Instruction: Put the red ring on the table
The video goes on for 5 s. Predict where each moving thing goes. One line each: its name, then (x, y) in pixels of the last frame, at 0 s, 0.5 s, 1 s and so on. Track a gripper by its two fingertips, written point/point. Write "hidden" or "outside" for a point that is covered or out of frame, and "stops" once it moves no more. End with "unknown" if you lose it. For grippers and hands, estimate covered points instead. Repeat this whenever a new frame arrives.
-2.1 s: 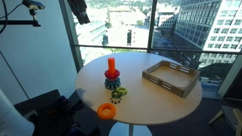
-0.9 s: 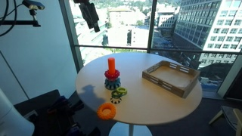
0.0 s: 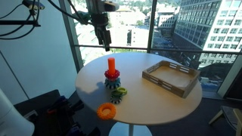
red ring: (112, 74) (112, 74) (112, 74) (112, 74) (112, 74) (112, 74) (112, 74) (113, 74) (114, 73) (114, 73) (115, 70)
gripper: (107, 51)/(101, 45) (109, 54)/(103, 48) (108, 58)/(102, 52) (106, 65)/(101, 58) (108, 72)/(103, 65) (108, 76)/(103, 68) (107, 80)/(103, 72) (109, 78)/(105, 71) (111, 79)/(106, 71) (112, 78)/(108, 71) (112, 76)/(108, 69)

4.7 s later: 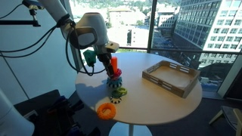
red ring: (115, 73) (115, 68) (116, 57) (111, 46) (102, 45) (100, 57) (100, 66) (100, 71) (101, 75) (101, 77) (101, 81)
gripper: (112, 78)/(108, 71) (112, 74)/(108, 67) (112, 64)/(108, 57) (108, 52)/(103, 45) (98, 51)/(93, 44) (95, 61)/(91, 54) (96, 70)/(93, 63) (97, 76)/(94, 68) (97, 80)/(94, 72) (98, 81)/(95, 74) (99, 82)/(95, 73)

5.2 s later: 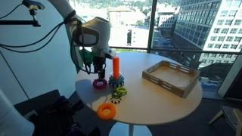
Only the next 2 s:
gripper: (99, 81)/(96, 73) (101, 79)/(97, 71) (104, 72)/(99, 65) (105, 61)/(100, 54) (105, 48)/(98, 43)

